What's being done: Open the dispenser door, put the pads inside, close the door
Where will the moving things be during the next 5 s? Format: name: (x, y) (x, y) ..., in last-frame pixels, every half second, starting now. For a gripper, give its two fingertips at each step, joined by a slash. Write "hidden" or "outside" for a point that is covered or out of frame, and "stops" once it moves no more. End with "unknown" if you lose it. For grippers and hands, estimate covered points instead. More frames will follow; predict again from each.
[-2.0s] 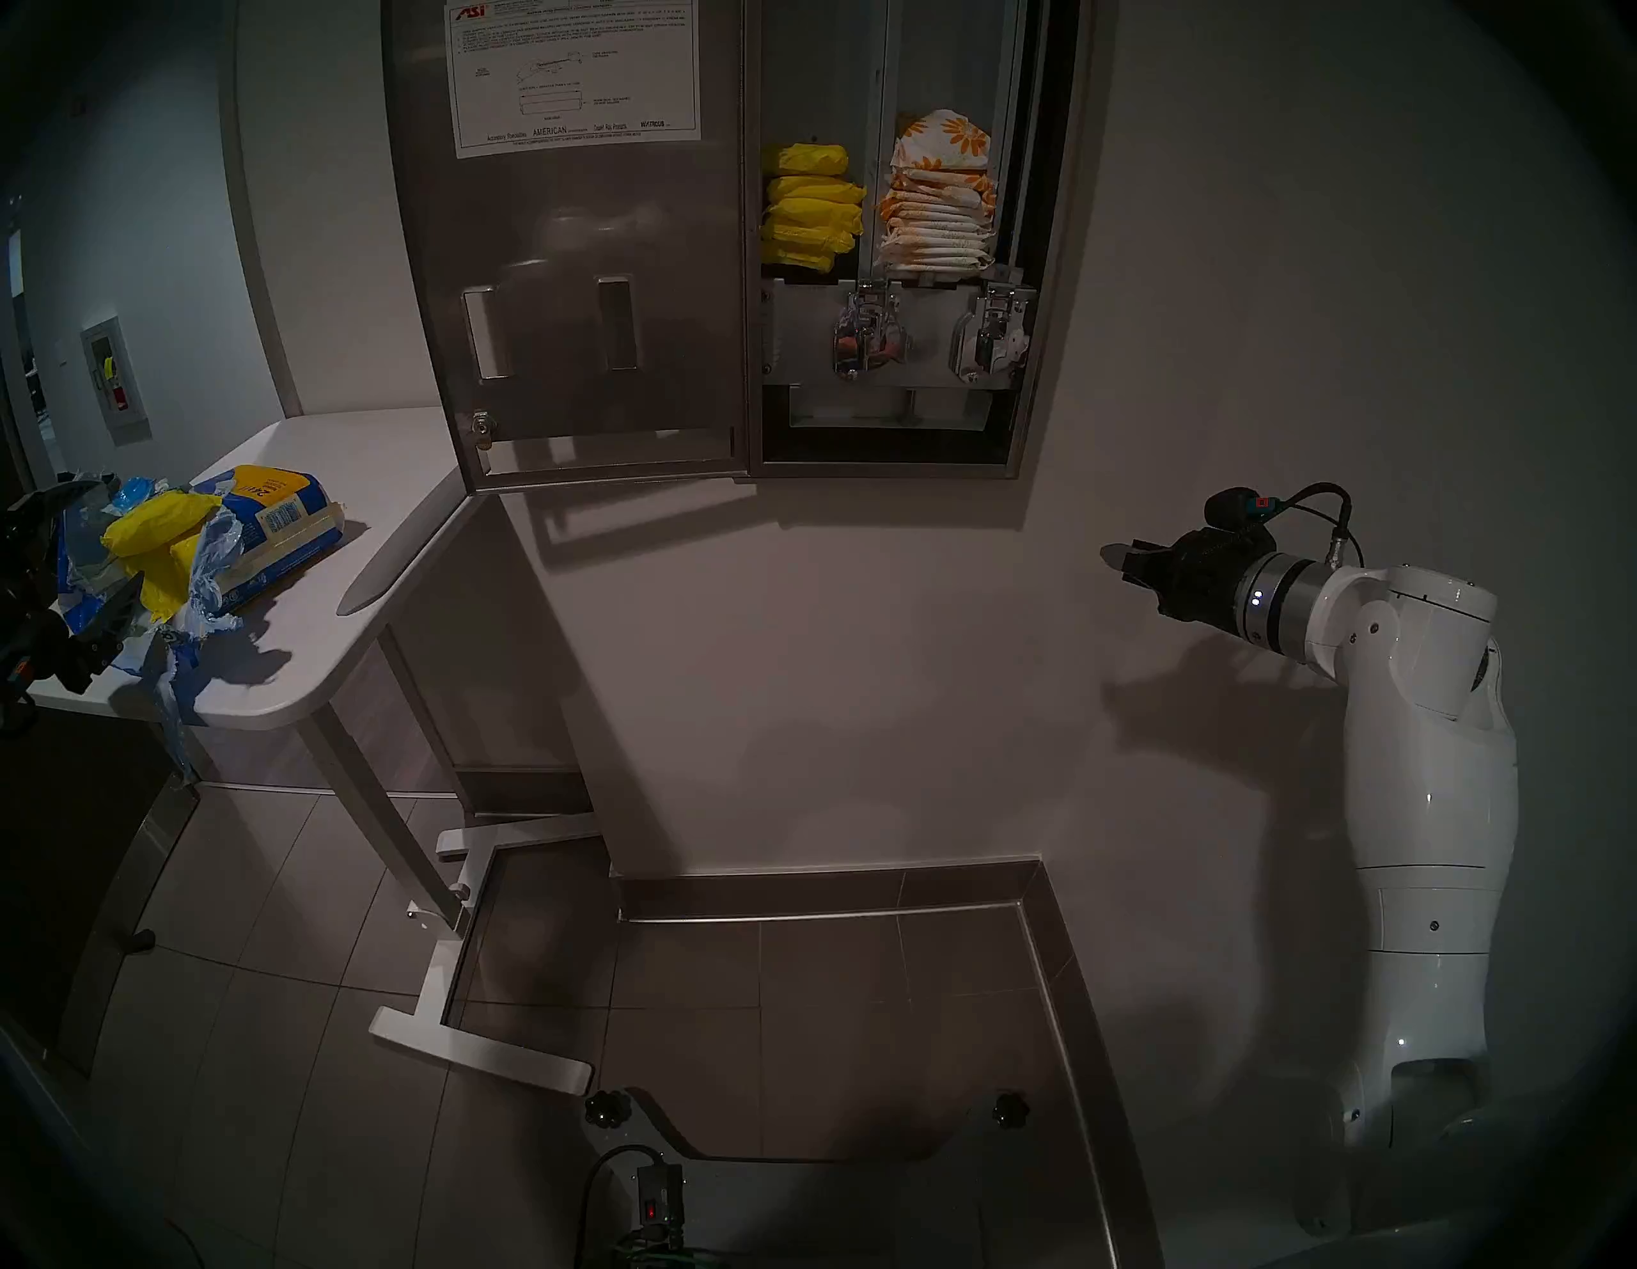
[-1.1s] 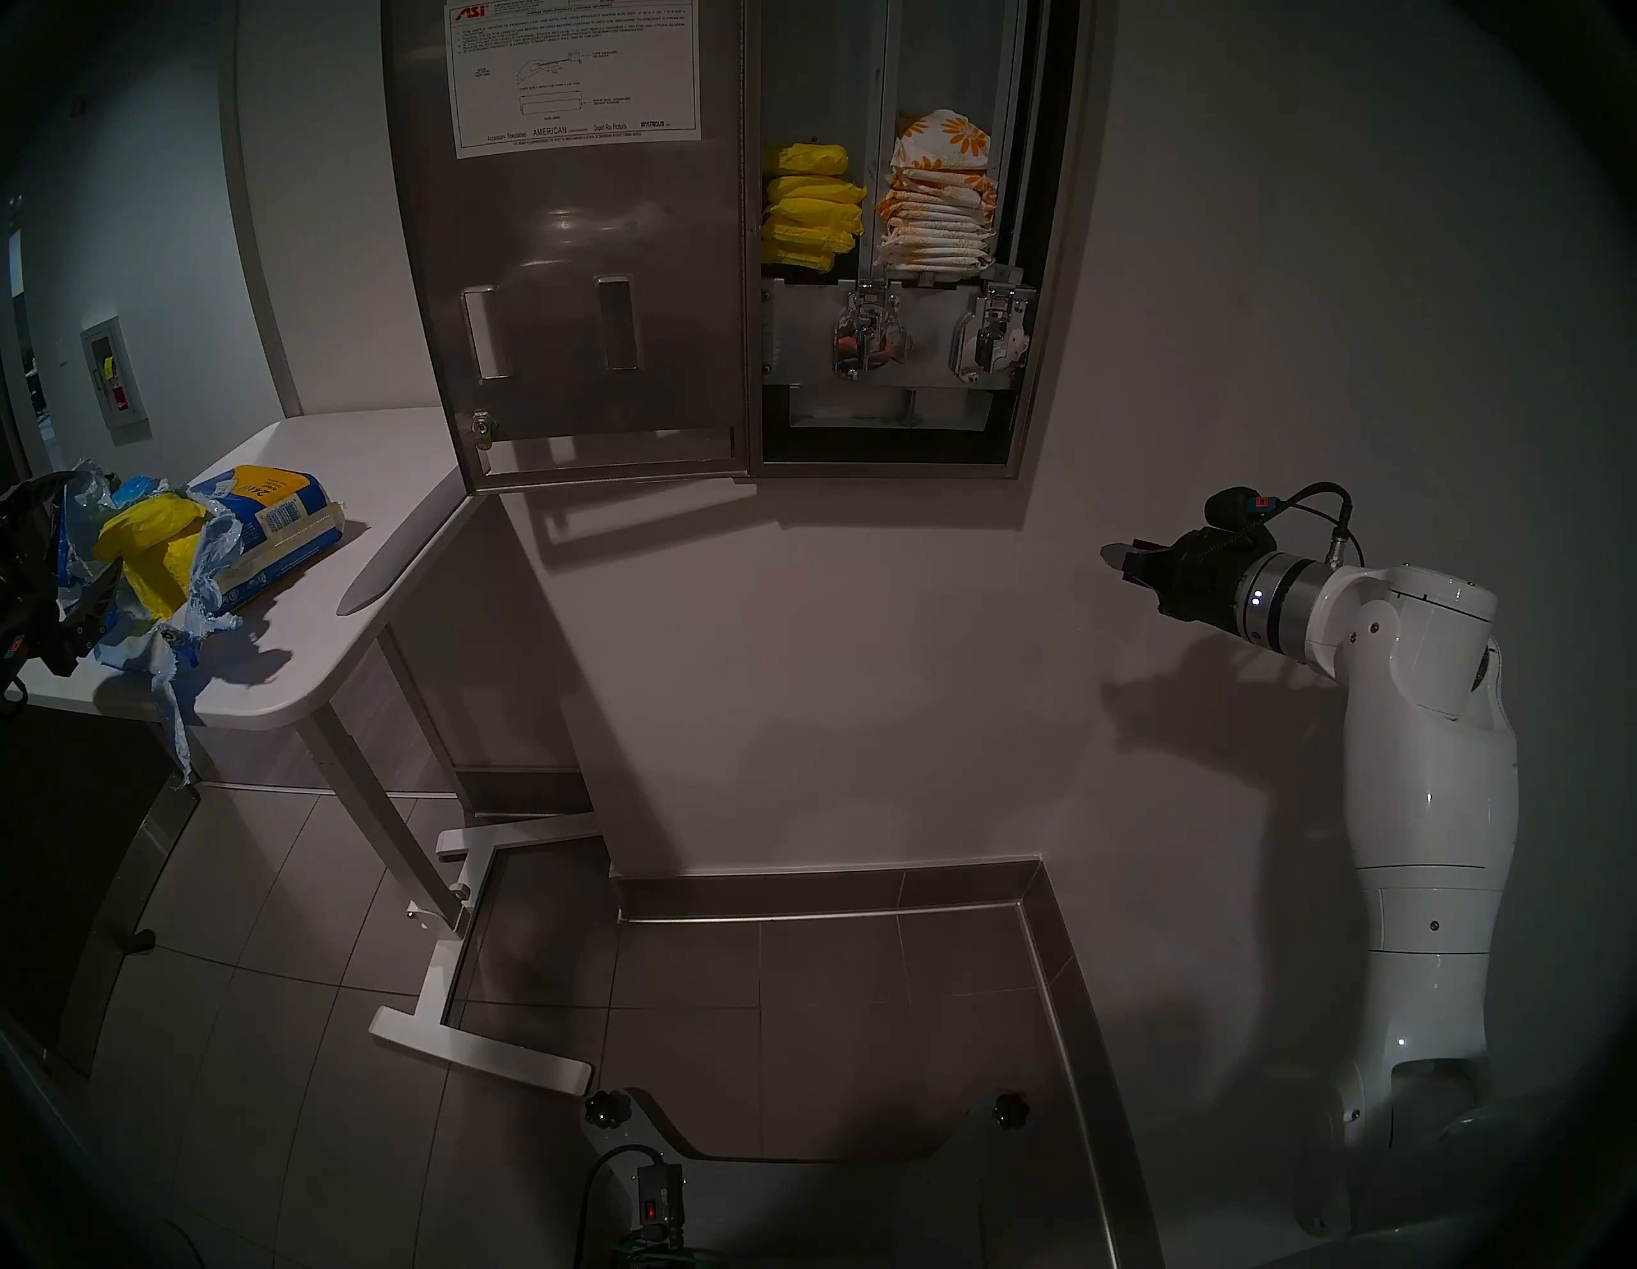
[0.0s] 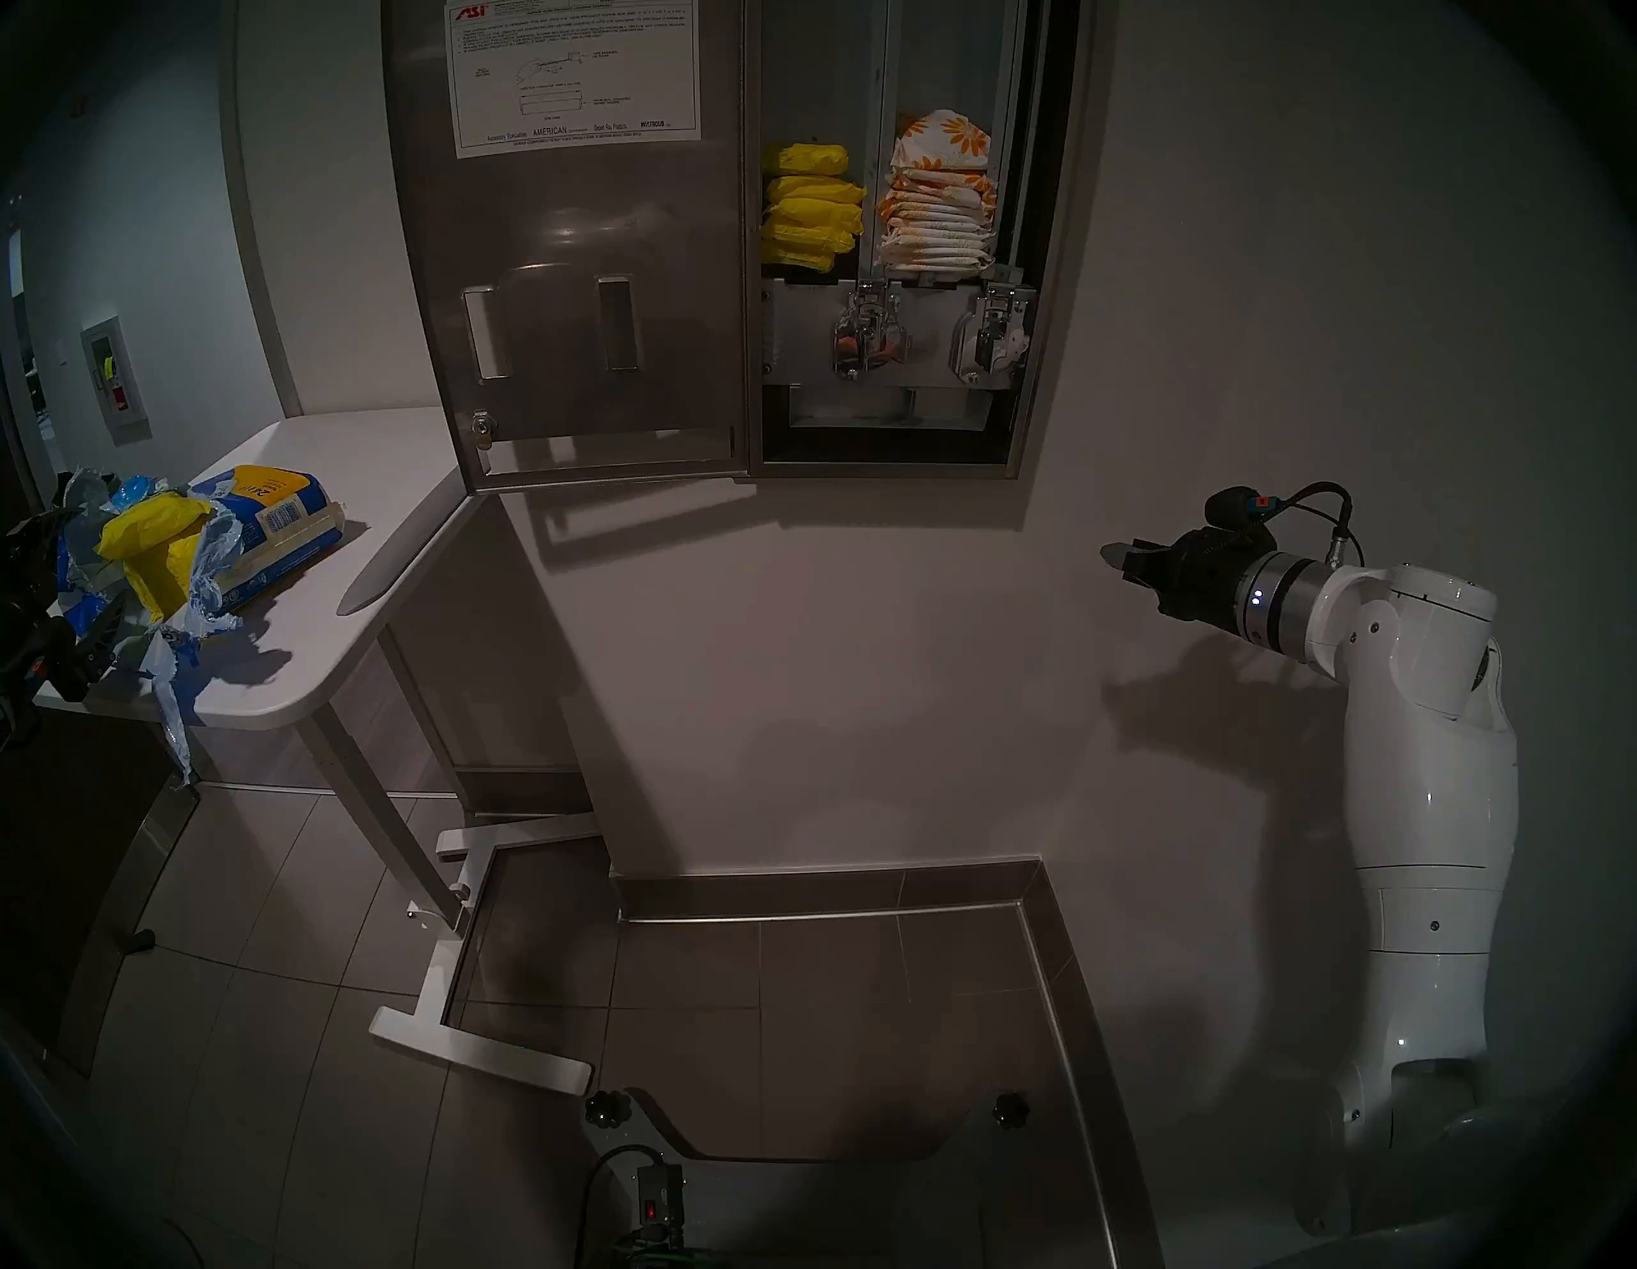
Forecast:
yellow wrapped pad: (154, 522) (156, 522) (156, 522) (155, 522) (161, 518) (172, 501) (191, 489) (295, 468) (421, 455) (478, 438) (591, 399)
robot's left gripper: (85, 542)/(98, 616) (88, 530)/(110, 605) (88, 527)/(109, 601) (90, 557)/(98, 582) (97, 569)/(98, 572) (105, 549)/(106, 552) (111, 556)/(113, 559) (211, 536)/(215, 540) (341, 532)/(346, 535) (389, 526)/(394, 529) (508, 490)/(512, 493)

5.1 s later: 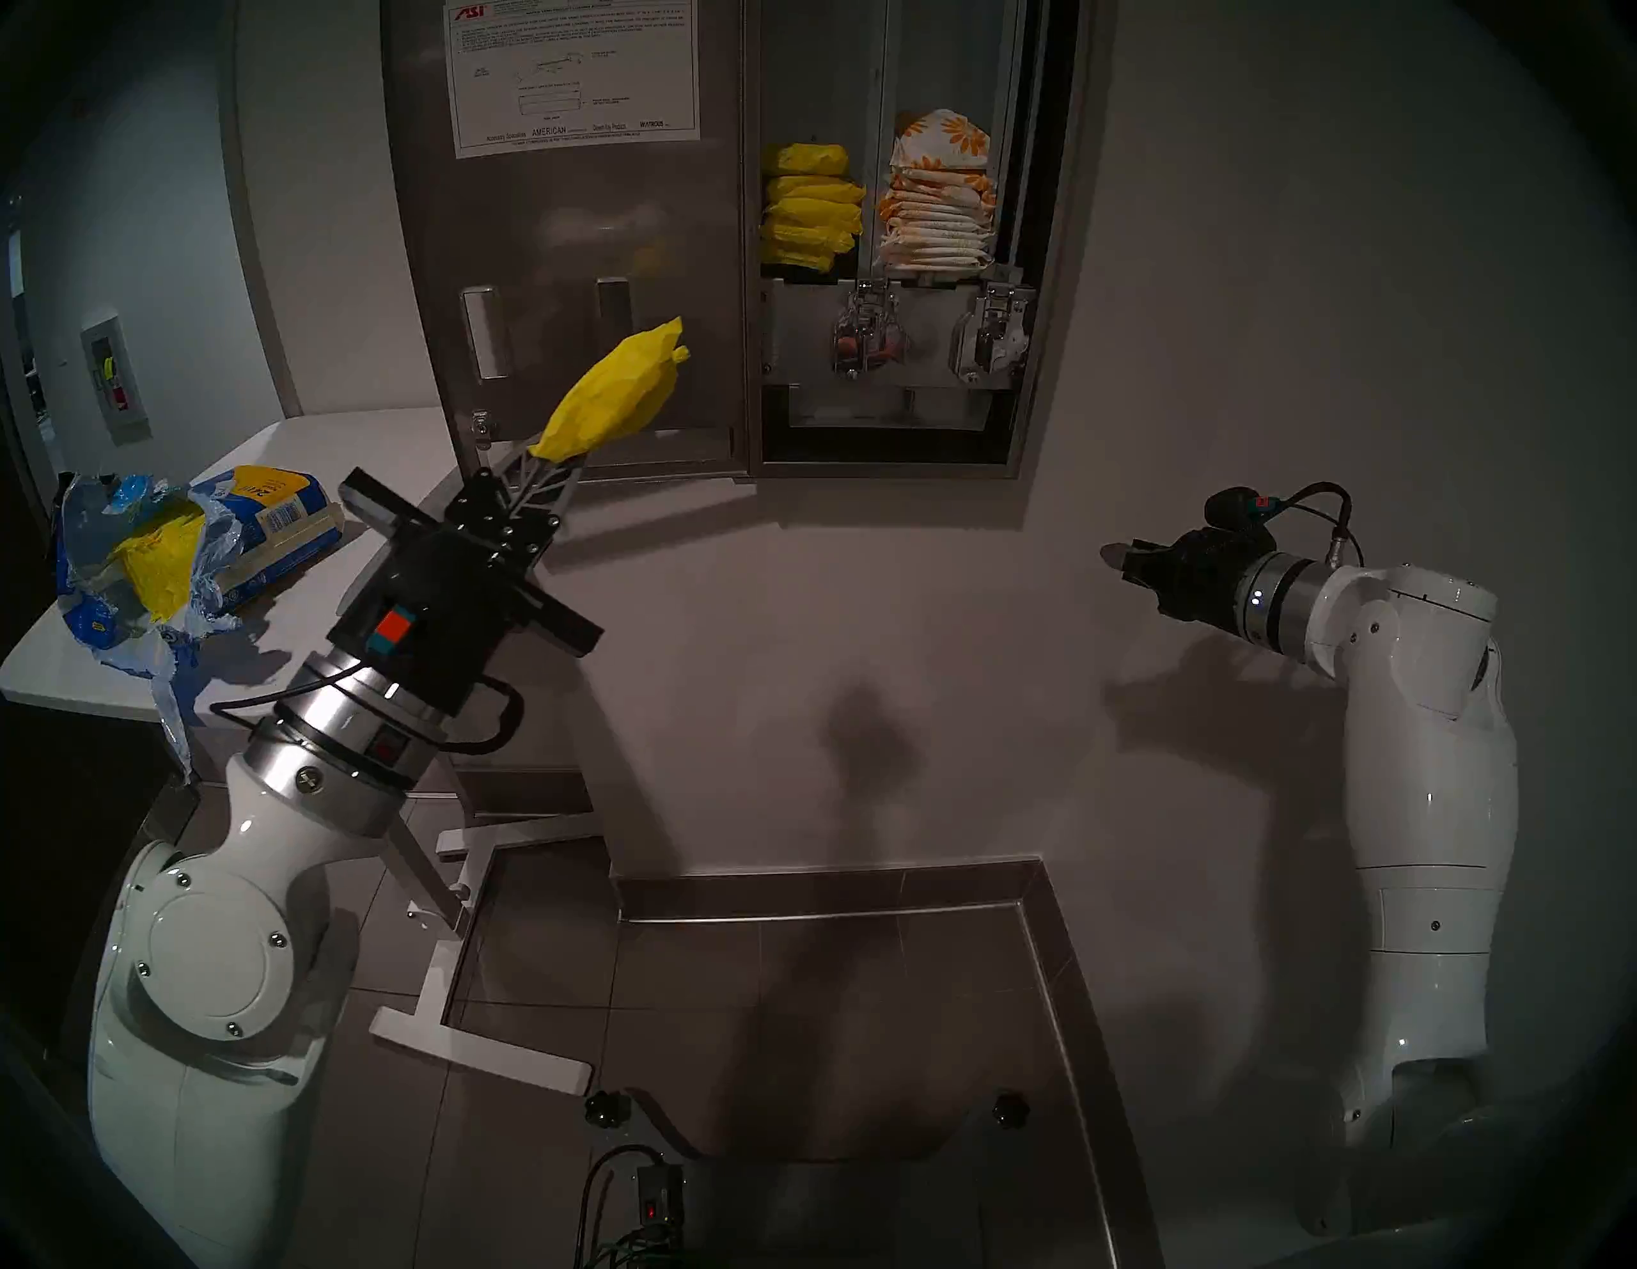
yellow wrapped pad: (614, 391) (680, 368) (686, 340) (753, 342) (801, 345) (829, 297) (836, 256) (811, 160) (805, 87) (827, 58) (830, 49)
robot's left gripper: (532, 482)/(537, 486) (614, 461)/(618, 464) (628, 427)/(632, 430) (710, 413)/(713, 417) (739, 403)/(741, 407) (769, 357)/(771, 362) (796, 310)/(798, 314) (764, 209)/(767, 213) (765, 131)/(768, 135) (788, 89)/(790, 93) (799, 72)/(801, 76)

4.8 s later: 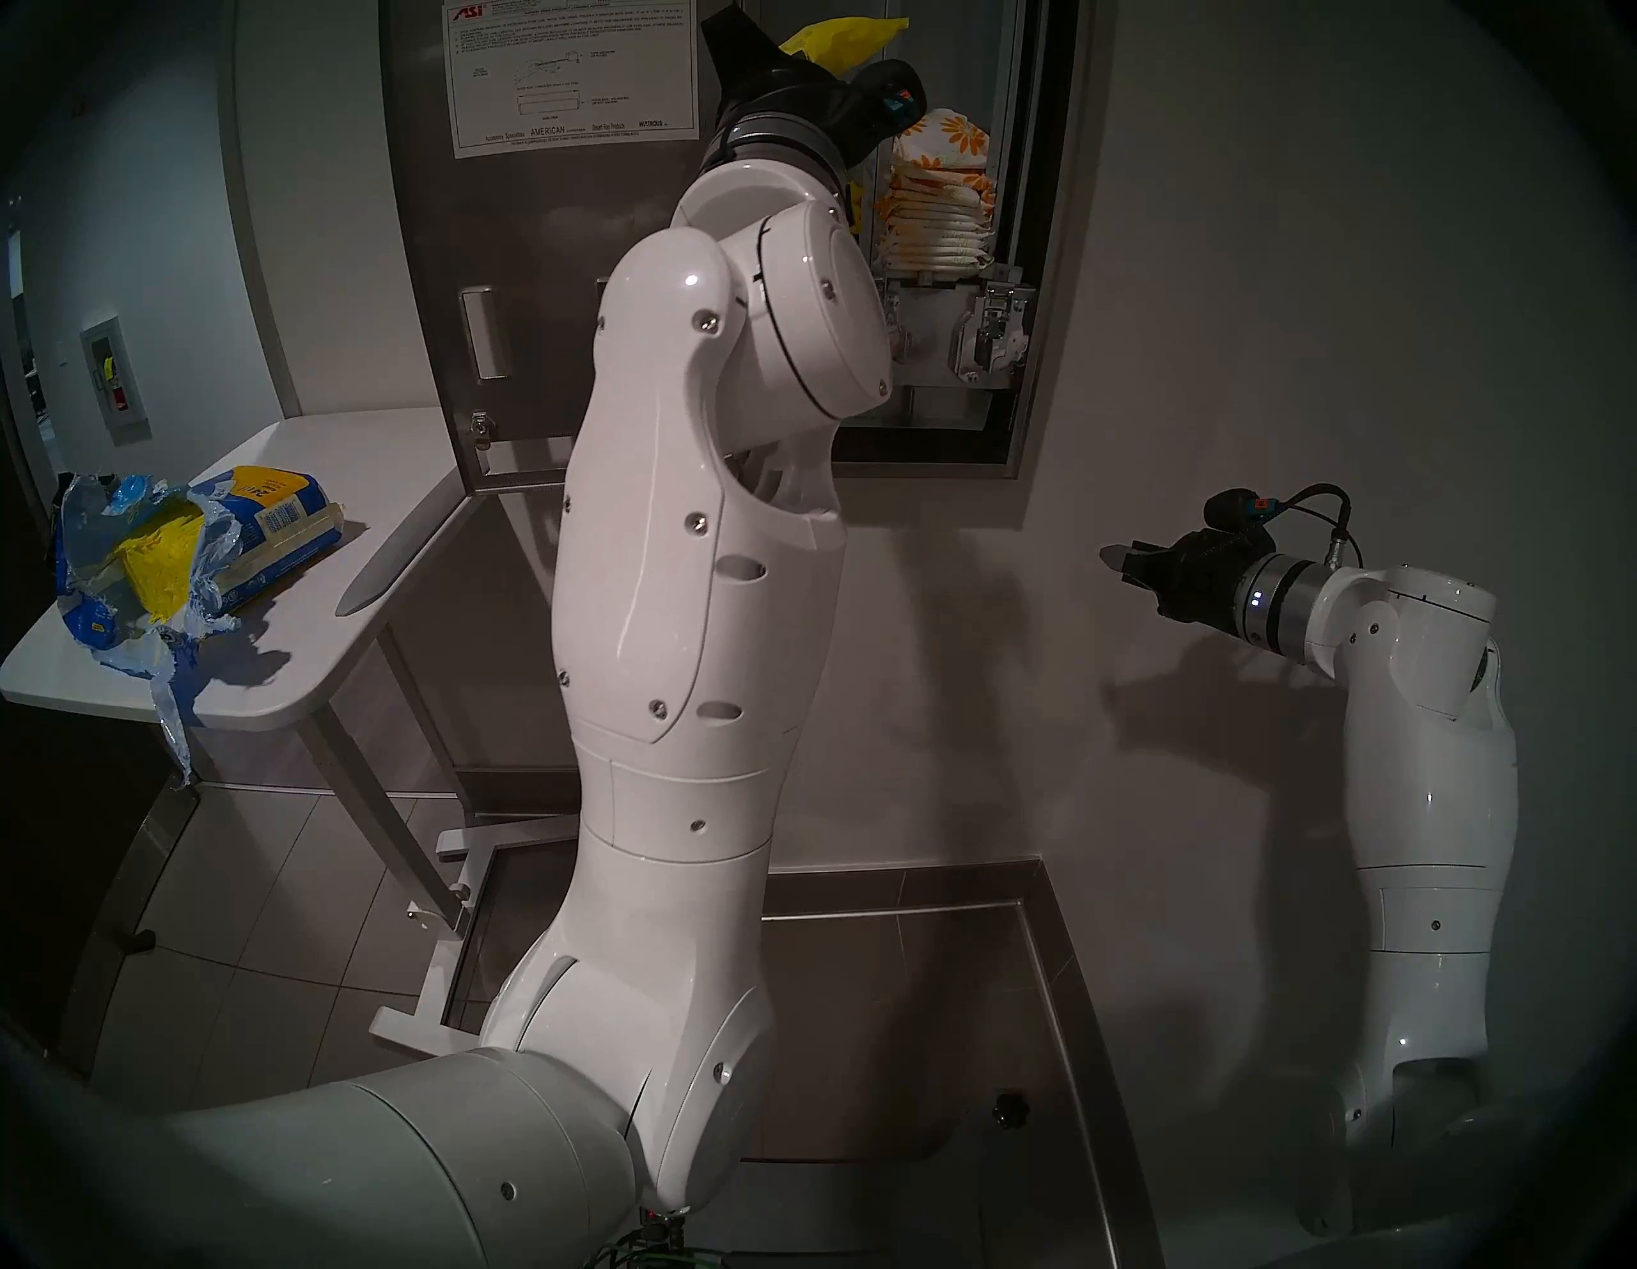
yellow wrapped pad: (839, 49) (815, 49) (790, 55) (783, 72) (794, 84) (806, 97) (812, 108) (817, 118) (818, 120) (818, 120) hidden
robot's left gripper: (800, 76)/(802, 80) (790, 64)/(792, 68) (800, 68)/(800, 72) (801, 108)/(801, 111) (854, 119)/(854, 123) (831, 111)/(831, 115) (812, 100)/(813, 103) (847, 113)/(848, 117) (830, 125)/(831, 129) (819, 92)/(821, 96) (833, 22)/(870, 110)

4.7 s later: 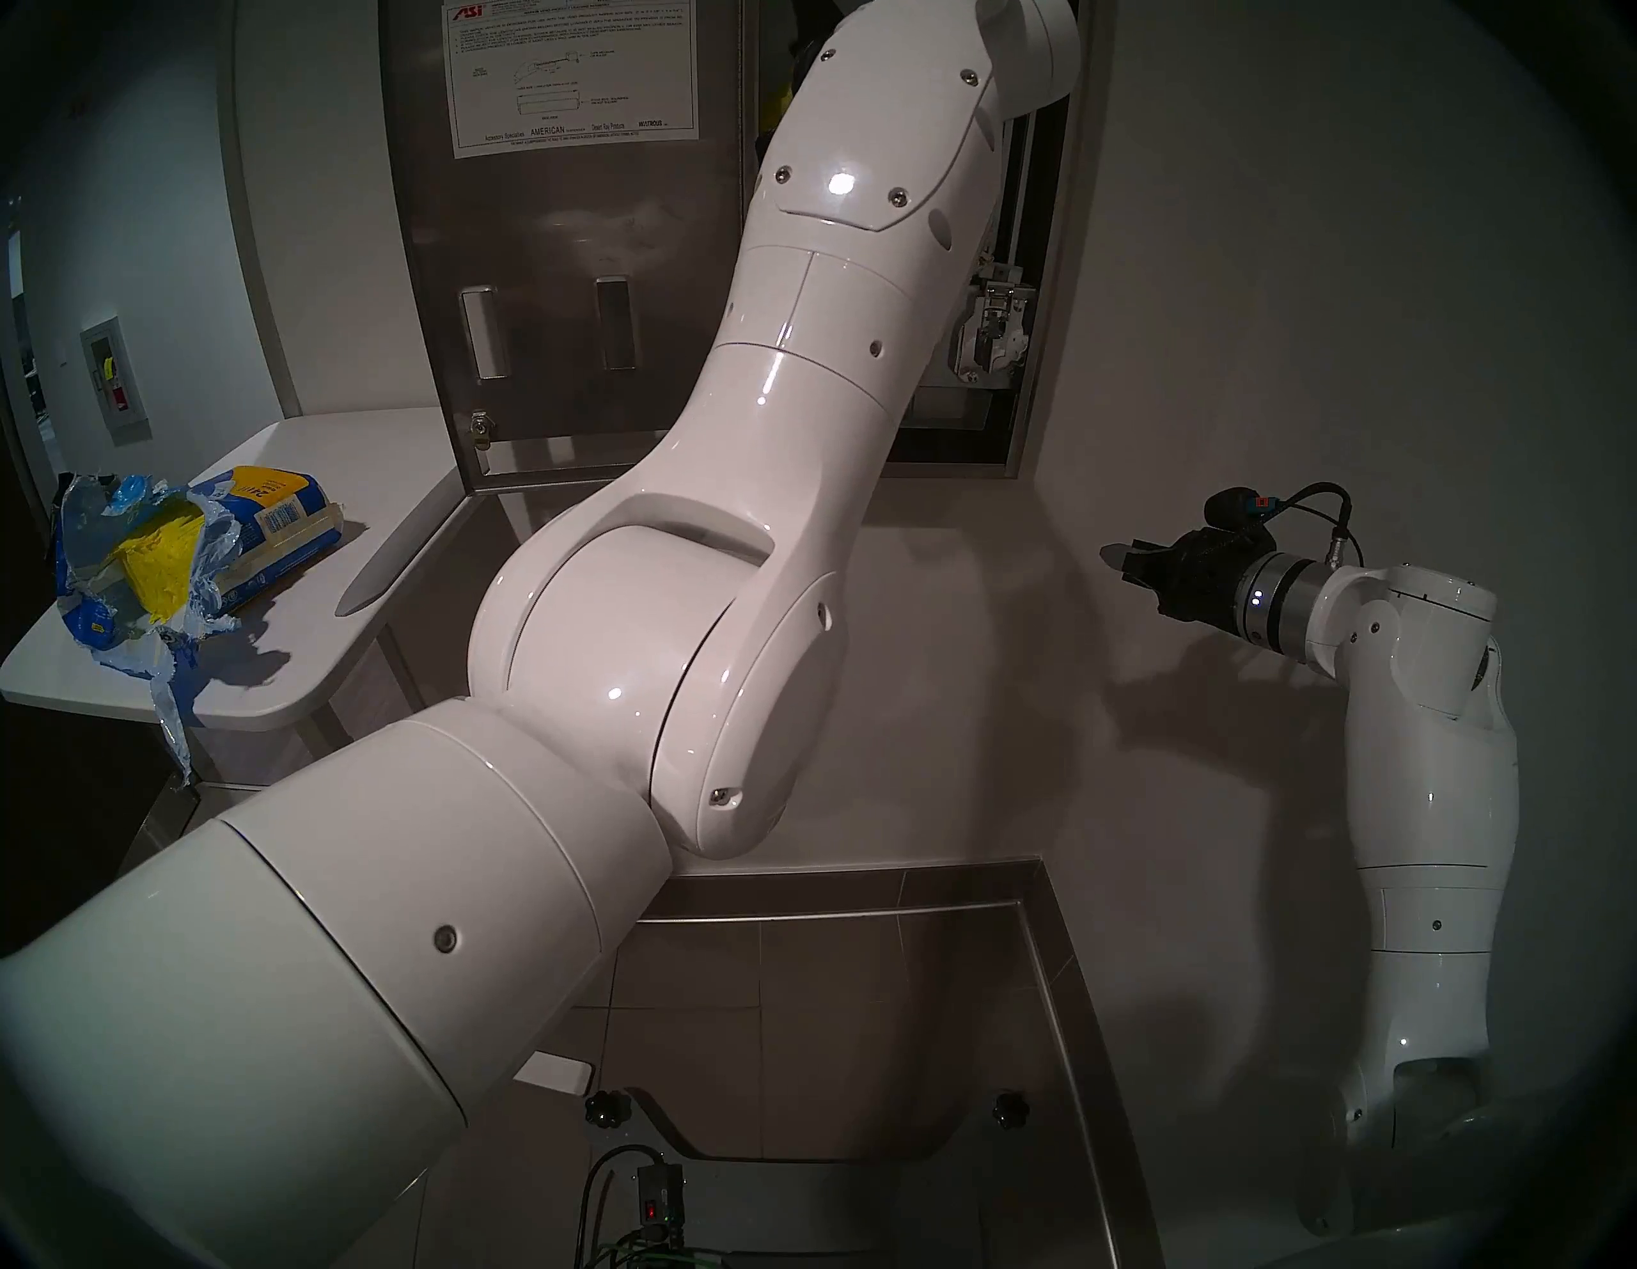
robot's left gripper: (830, 69)/(833, 78) (835, 24)/(876, 120) outside/(884, 72) outside/(897, 11) outside/(870, 28) (765, 15)/(825, 127) (729, 178)/(779, 287) (717, 307)/(761, 407) (711, 345)/(759, 440) (672, 309)/(744, 400) (475, 273)/(576, 346)

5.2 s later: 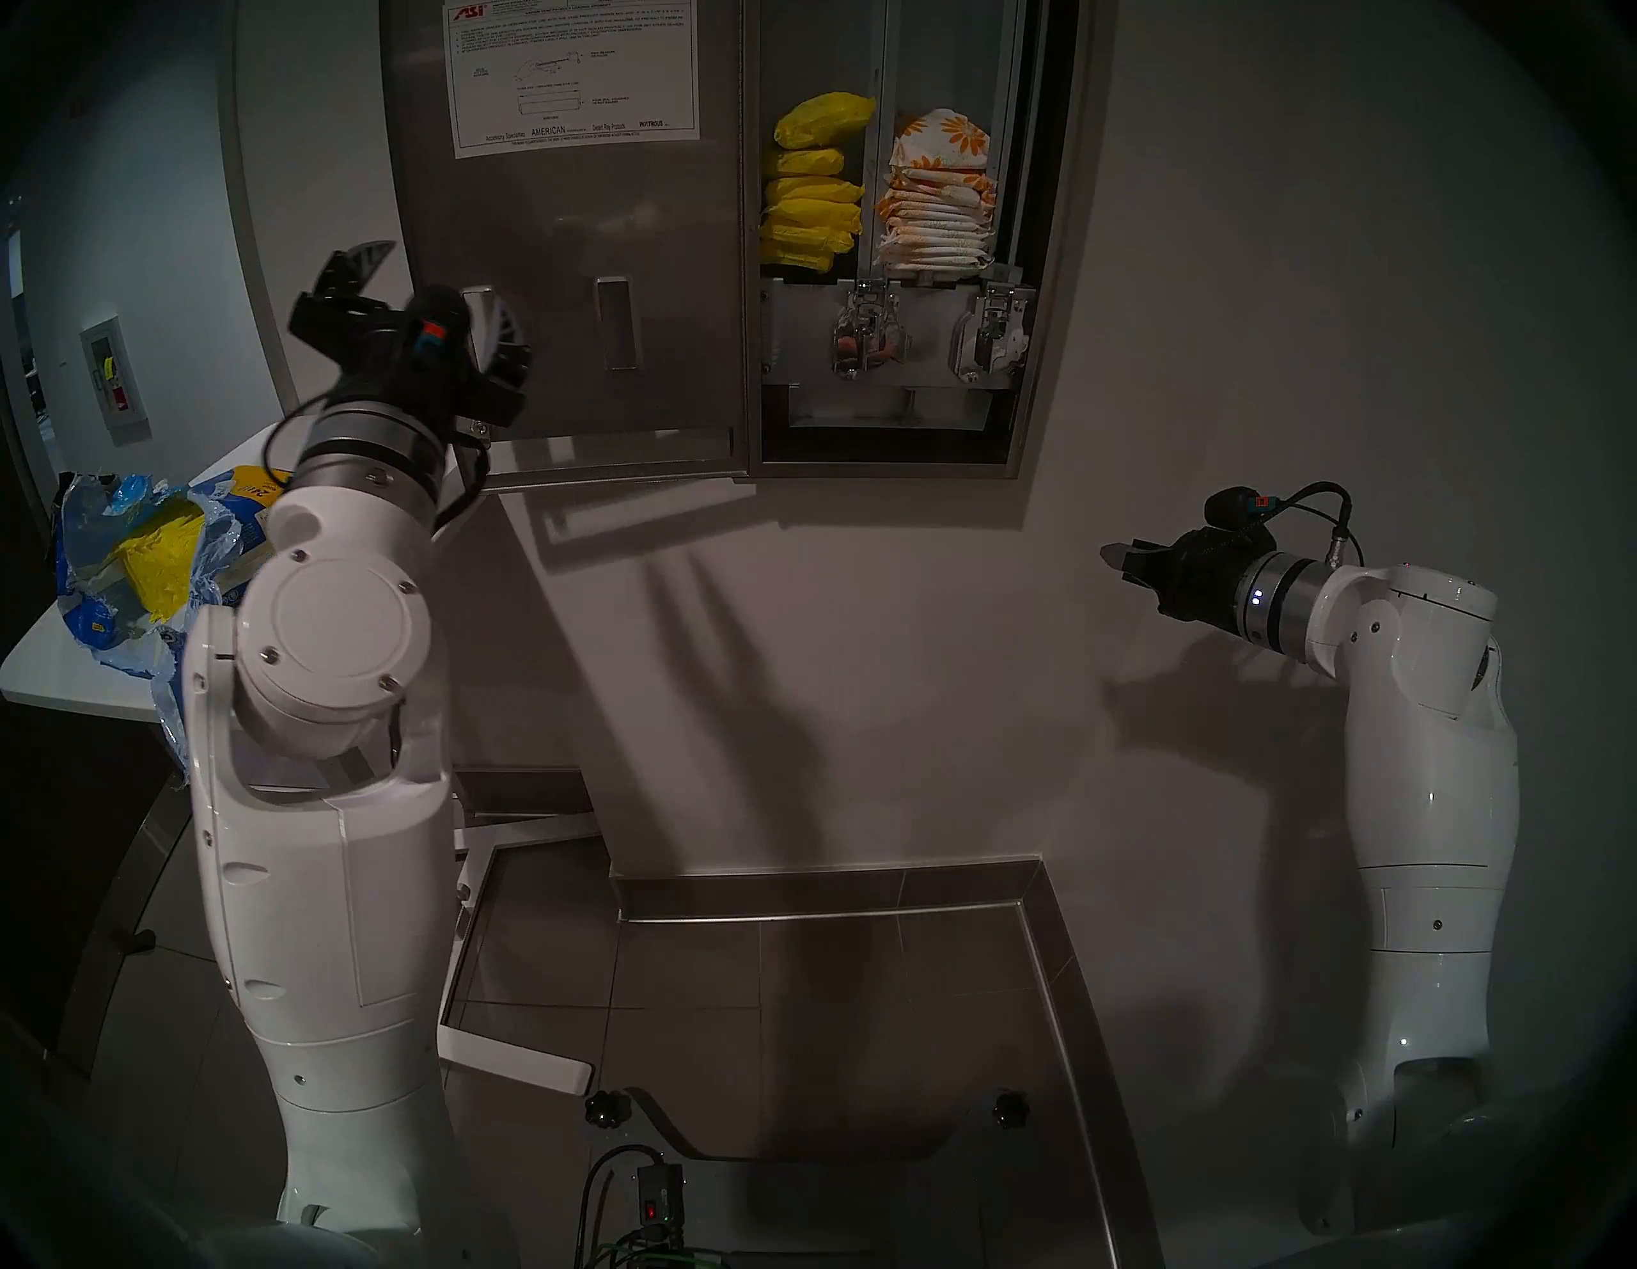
stainless steel dispenser door: (578, 233) (578, 233) (578, 233) (577, 234) (576, 235) (574, 236) (569, 241) (563, 246) (588, 264) (754, 287) (820, 265)
robot's left gripper: (385, 270)/(495, 328) (254, 308)/(363, 328) (262, 369)/(354, 378) (304, 352)/(379, 361) (333, 351)/(395, 358) (365, 345)/(422, 351) (407, 313)/(460, 318) (404, 248)/(449, 256) (454, 221)/(493, 210) (585, 143)/(601, 125) (620, 183)/(657, 190)

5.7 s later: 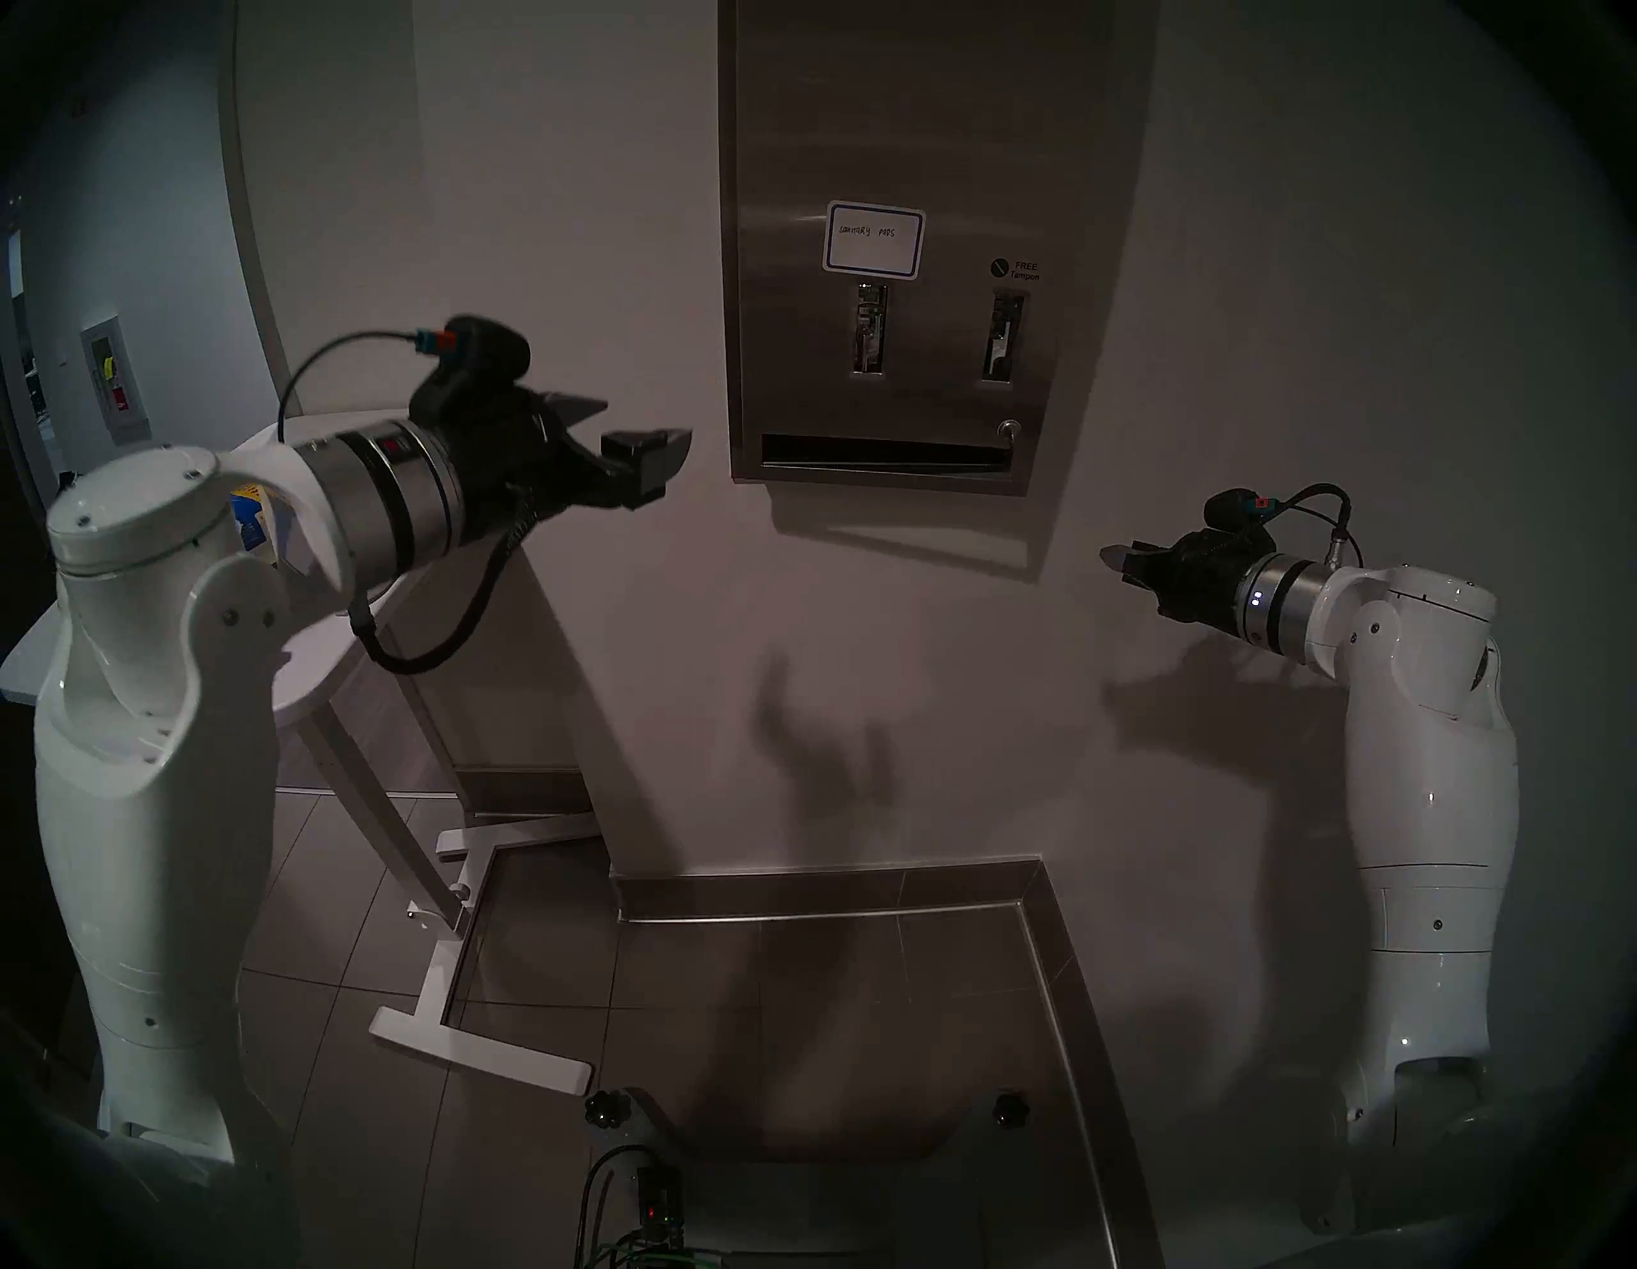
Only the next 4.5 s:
robot's left gripper: (564, 411)/(650, 442) (495, 607)/(577, 628) (459, 651)/(547, 669) (433, 653)/(525, 662) (420, 654)/(515, 656) (410, 656)/(506, 651) (452, 658)/(545, 656) (500, 669)/(590, 673) (534, 672)/(621, 681) (539, 666)/(625, 677)
robot's right gripper: (1140, 560)/(1131, 558) (1140, 561)/(1131, 559) (1164, 549)/(1114, 539) (1216, 451)/(1155, 446) (1219, 361)/(1153, 363) (1177, 296)/(1176, 296) (1159, 252)/(1157, 252) (1167, 208)/(1165, 208) (1173, 195)/(1171, 195) (1125, 150)/(1123, 150)

